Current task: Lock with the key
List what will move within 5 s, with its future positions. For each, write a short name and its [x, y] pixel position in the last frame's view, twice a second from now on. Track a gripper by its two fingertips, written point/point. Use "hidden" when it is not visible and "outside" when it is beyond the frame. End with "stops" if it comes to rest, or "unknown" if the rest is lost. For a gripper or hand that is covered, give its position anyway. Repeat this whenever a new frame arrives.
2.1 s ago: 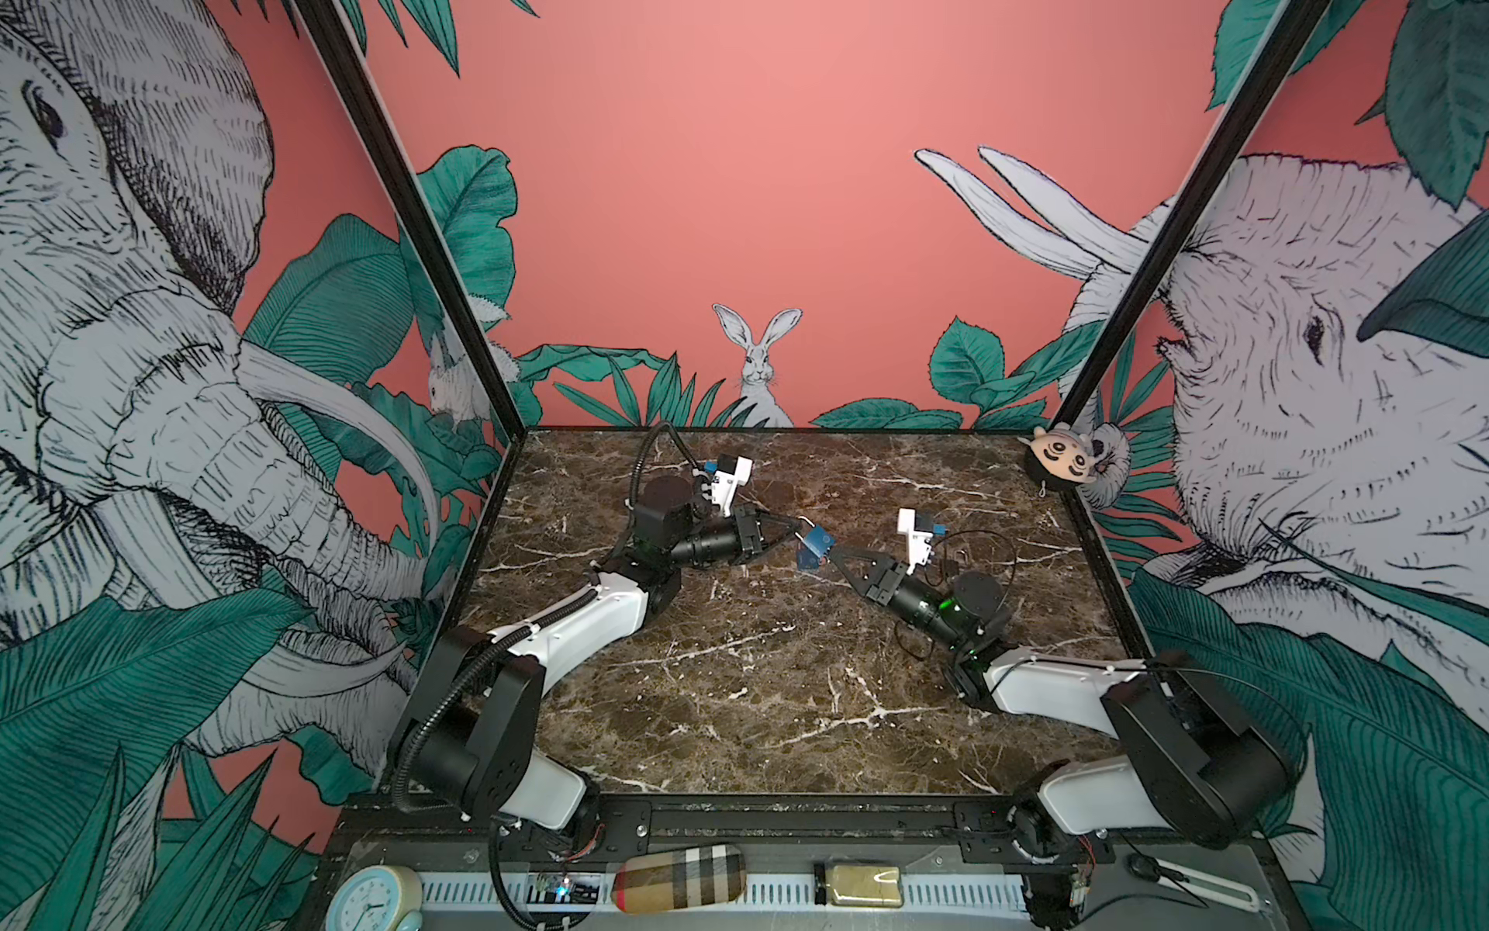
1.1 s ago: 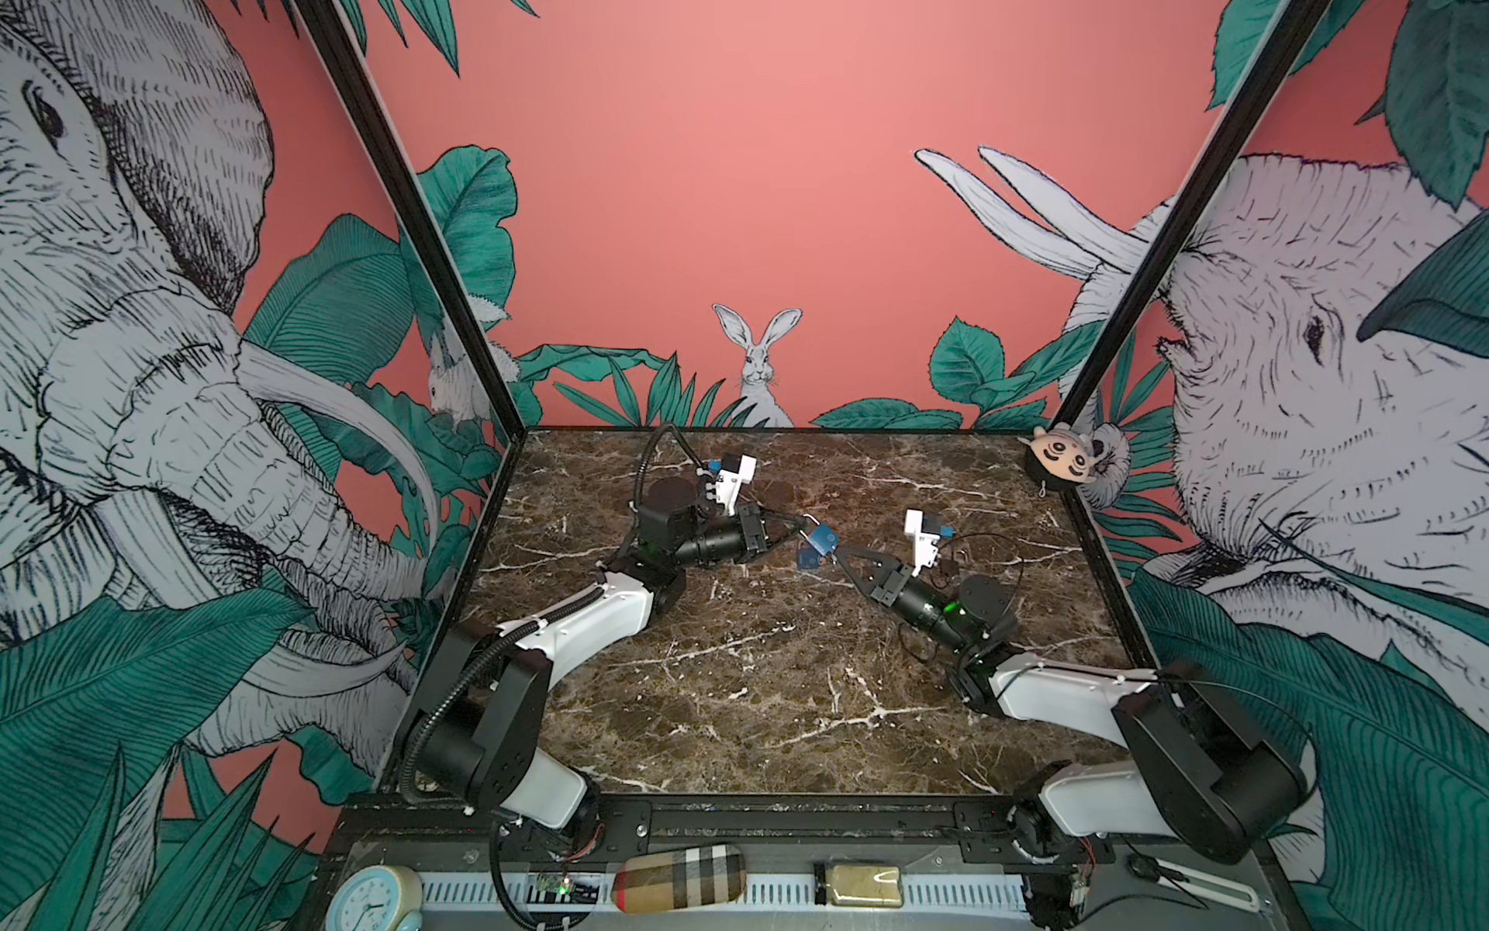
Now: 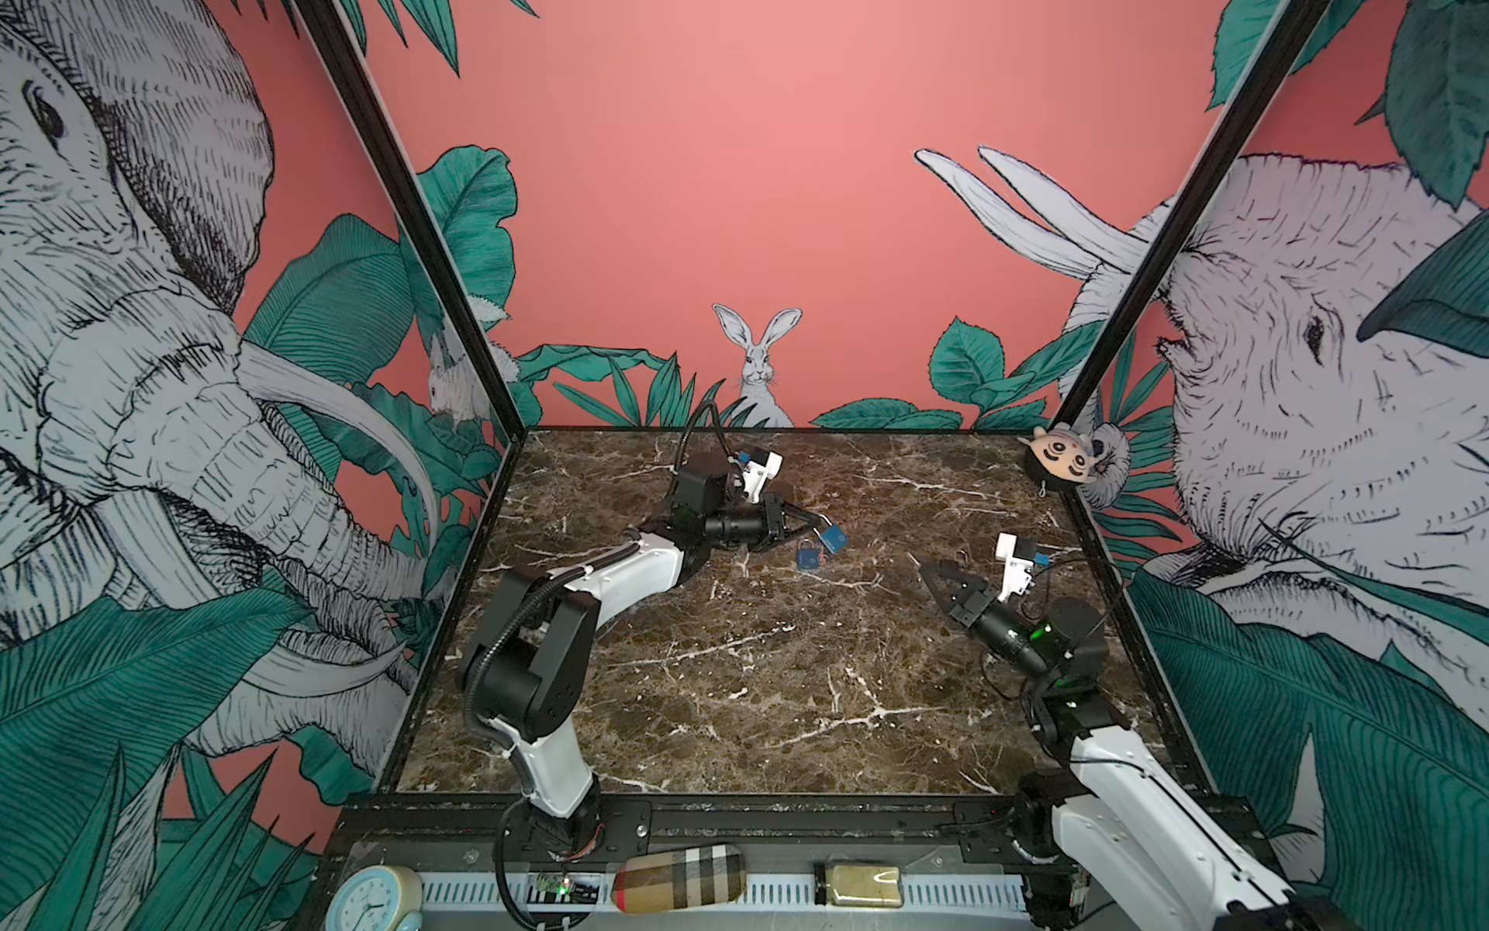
blue padlock with key: [833, 538] [854, 540] [860, 551] stops
robot's left gripper: [815, 519]/[815, 519] [850, 522]/[850, 522] [854, 531]/[854, 531] [854, 538]/[854, 538] [855, 538]/[856, 538] [853, 542]/[858, 540] [851, 536]/[859, 533] [837, 506]/[847, 505] [740, 516]/[758, 514] [697, 529]/[717, 525] [684, 539]/[706, 535]
robot's right gripper: [921, 569]/[921, 569] [924, 602]/[924, 602] [922, 607]/[922, 607] [917, 594]/[917, 594] [912, 578]/[912, 579] [906, 568]/[906, 568] [898, 564]/[898, 564] [888, 555]/[888, 556] [884, 543]/[884, 543] [880, 543]/[890, 551] [884, 548]/[910, 564]

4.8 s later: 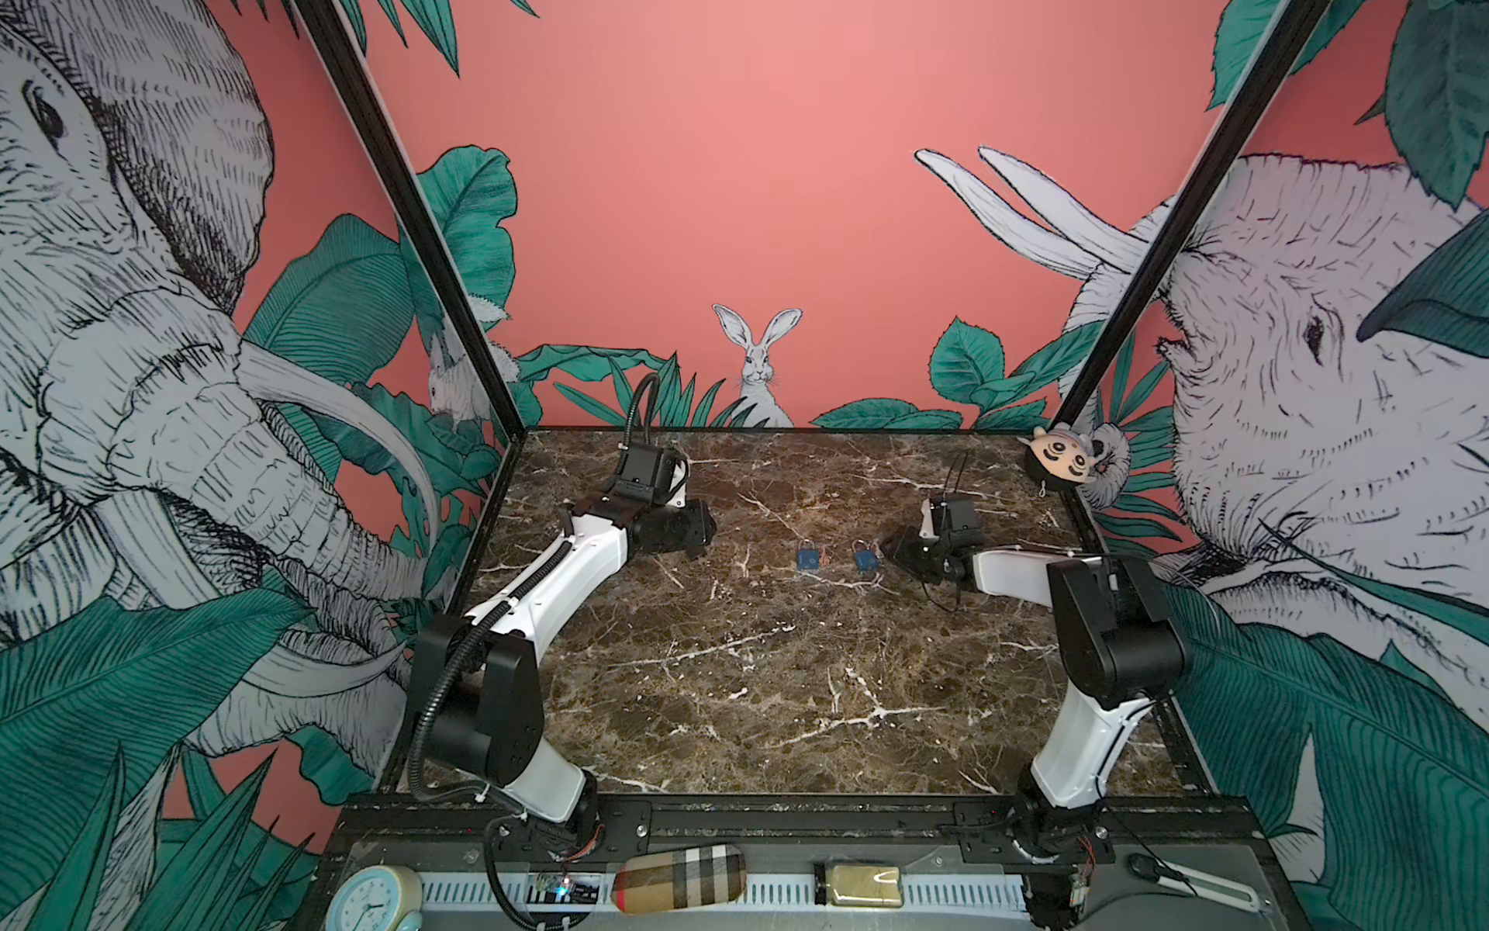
black padlock with key: [696, 549] [696, 549] [696, 549] [696, 549] [696, 549] [699, 566] [706, 581] [704, 594] [700, 601] stops
robot's left gripper: [690, 529]/[711, 525] [672, 549]/[706, 544] [674, 549]/[706, 542] [676, 549]/[703, 543] [680, 550]/[693, 547] [694, 566]/[705, 562] [706, 566]/[717, 558] [693, 594]/[703, 584] stops
robot's right gripper: [881, 545]/[897, 556] [877, 541]/[917, 562] [860, 546]/[904, 555] [877, 580]/[924, 587] [882, 602]/[928, 611] [866, 638]/[902, 653] [791, 640]/[827, 643] [720, 615]/[743, 614] [702, 608]/[721, 607] [700, 626]/[723, 622] [688, 611]/[706, 608]

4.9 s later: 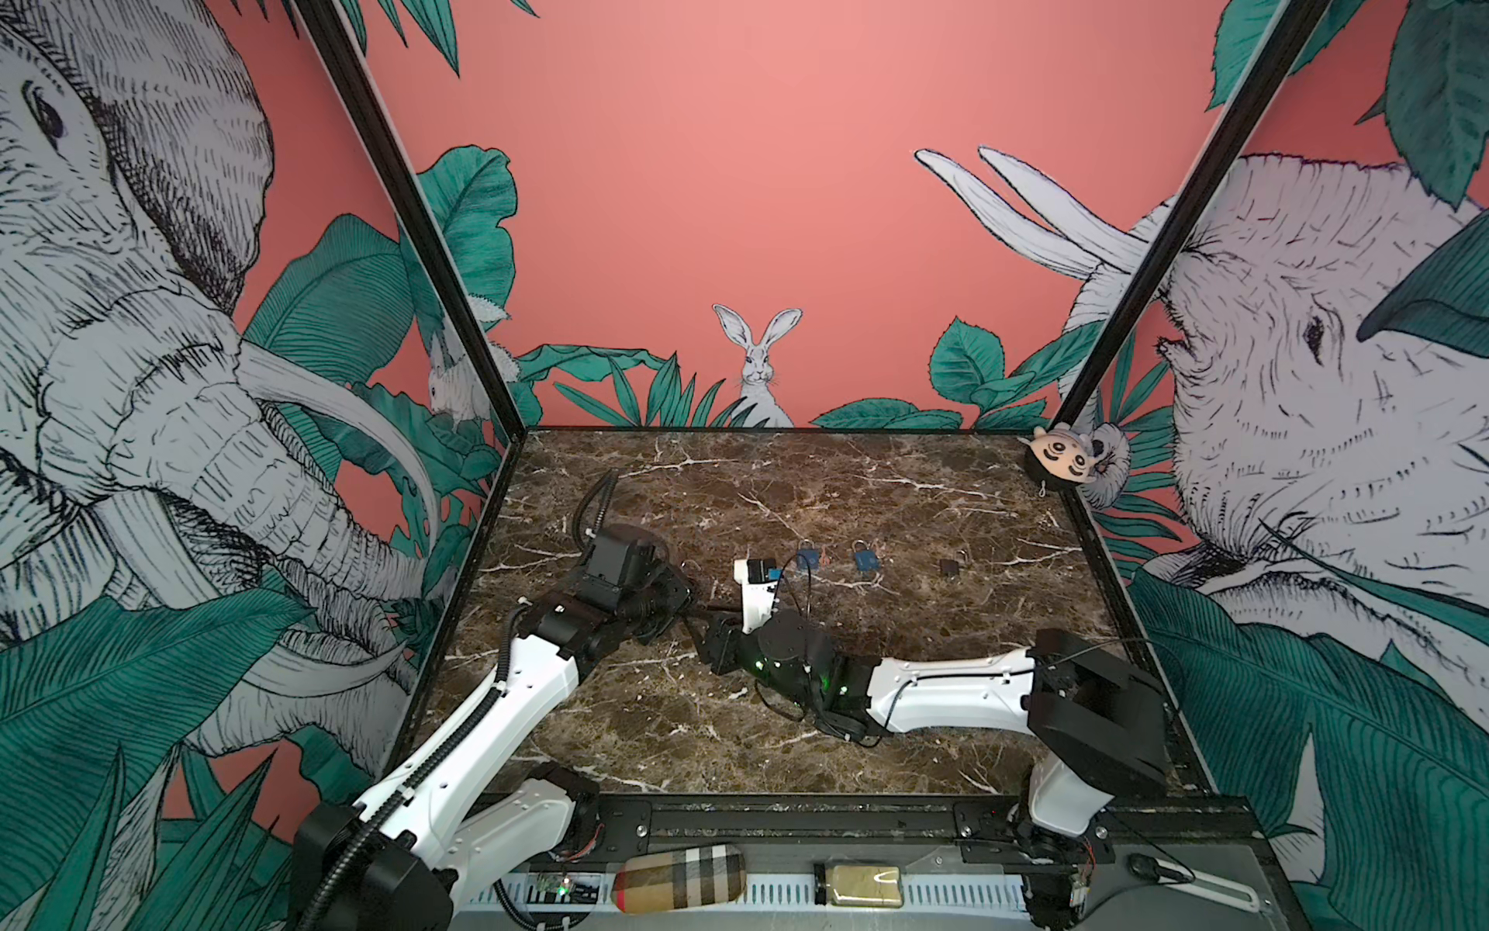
black padlock with key: [698, 607] [698, 607] [698, 606] [698, 605] [698, 603] [712, 596] [731, 659] [729, 656] [728, 656] [738, 644] [748, 632]
robot's left gripper: [684, 594]/[693, 583] [685, 596]/[694, 584] [685, 597]/[694, 585] [685, 599]/[693, 588] [685, 597]/[693, 585] [651, 588]/[681, 562] [647, 620]/[697, 601] [662, 633]/[707, 619] [678, 634]/[720, 619] [691, 622]/[727, 609] [706, 617]/[737, 607]
robot's right gripper: [685, 613]/[705, 609] [690, 607]/[705, 605] [685, 601]/[694, 600] [682, 603]/[689, 602] [684, 598]/[688, 597] [707, 609]/[710, 608] [731, 670]/[734, 668] [737, 676]/[741, 675] [728, 667]/[731, 665] [739, 645]/[742, 643] [752, 638]/[754, 636]

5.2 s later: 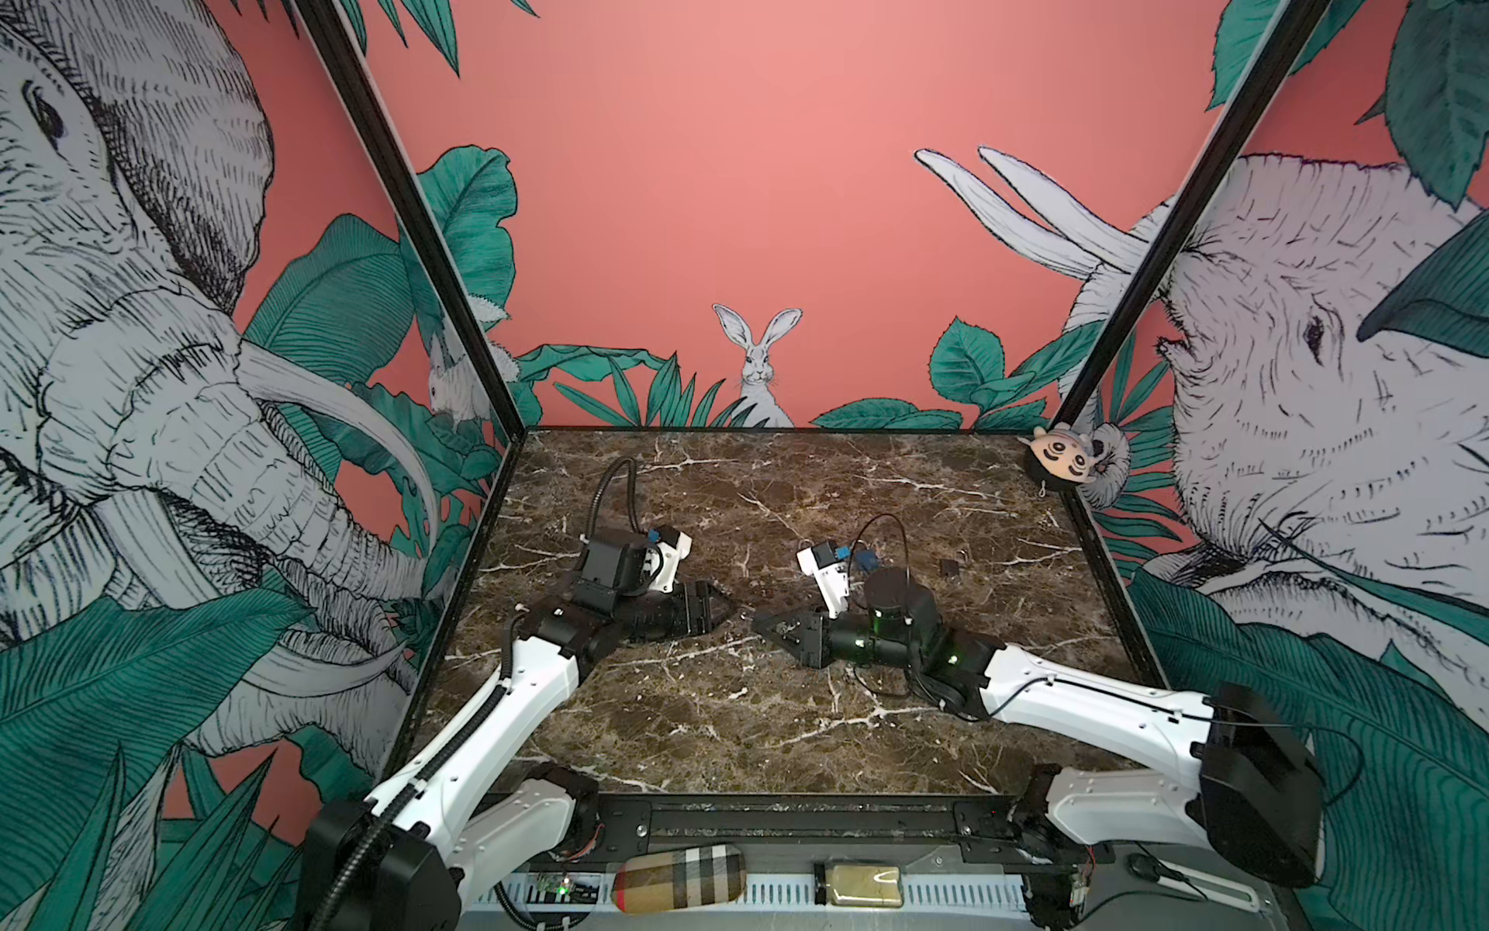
robot's left gripper: [703, 612]/[734, 606] [724, 594]/[746, 597] [731, 590]/[752, 593] stops

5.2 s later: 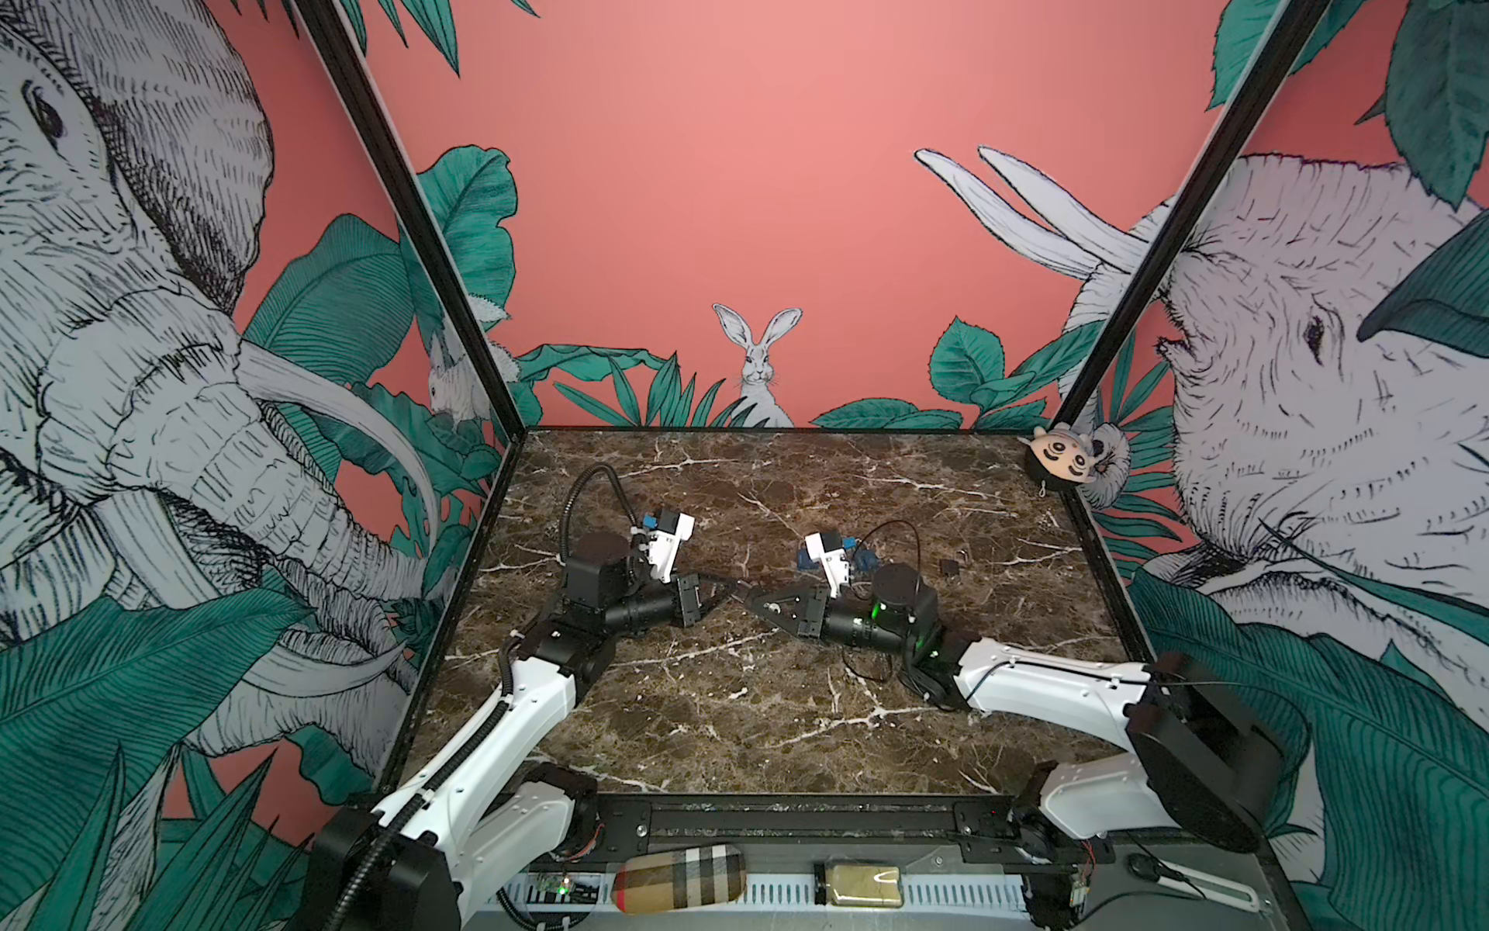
black padlock with key: [749, 596] [742, 591] [733, 587] [733, 584] [733, 580] [750, 585] [758, 581] [759, 577] [761, 575] [763, 571] [774, 572]
robot's left gripper: [735, 584]/[735, 584] [728, 579]/[728, 579] [722, 572]/[722, 572] [719, 572]/[719, 572] [719, 575]/[719, 575] [734, 577]/[734, 577] [744, 577]/[744, 577] [744, 569]/[745, 569] [748, 565]/[749, 564] [751, 560]/[751, 560] [763, 560]/[763, 560]
robot's right gripper: [754, 608]/[755, 609] [744, 603]/[745, 604] [736, 595]/[737, 596] [735, 592]/[736, 593] [734, 580]/[736, 581] [750, 585]/[751, 586] [761, 587]/[762, 588] [759, 583]/[760, 584] [760, 579]/[761, 581] [762, 576]/[763, 577] [776, 581]/[777, 583]

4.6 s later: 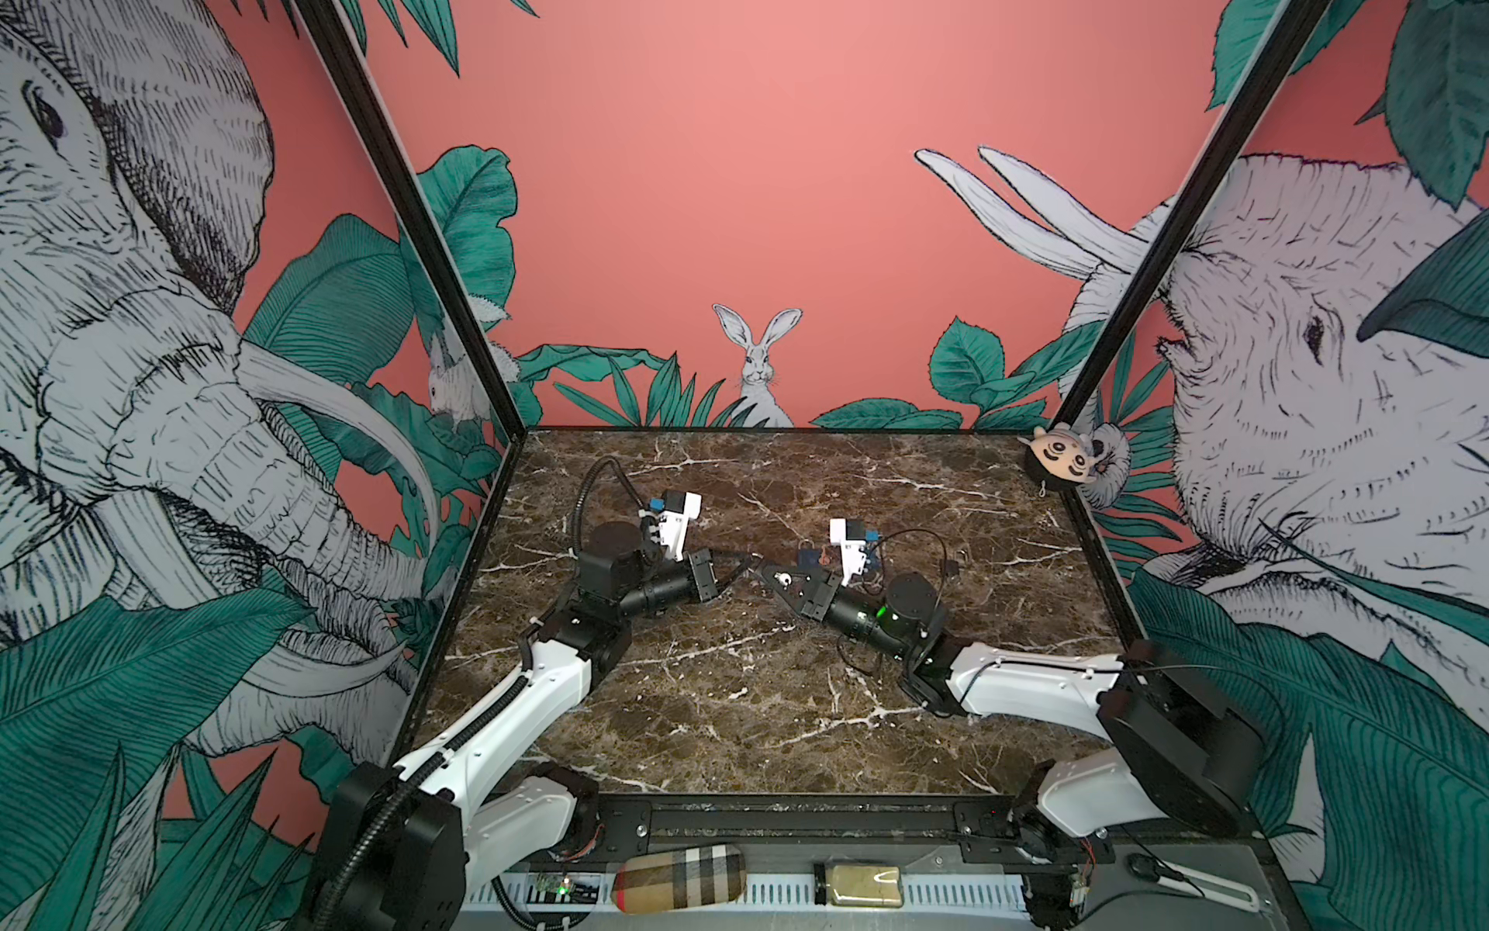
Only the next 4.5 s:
black padlock with key: [763, 570] [777, 573] [779, 574] [780, 576] [782, 576] [785, 571] [789, 576] [794, 609] [794, 626] [792, 628]
robot's left gripper: [751, 559]/[751, 559] [767, 564]/[767, 564] [771, 569]/[771, 569] [772, 566]/[772, 566] [773, 566]/[773, 566] [775, 558]/[775, 558] [779, 562]/[779, 562] [784, 597]/[784, 597] [788, 613]/[788, 613] [787, 609]/[787, 609]
robot's right gripper: [763, 575]/[764, 576] [776, 583]/[778, 587] [795, 591]/[797, 596] [801, 594]/[802, 597] [801, 599]/[801, 599] [818, 609]/[818, 609] [854, 623]/[855, 623] [906, 654]/[906, 654] [888, 676]/[888, 676] [878, 669]/[878, 669]

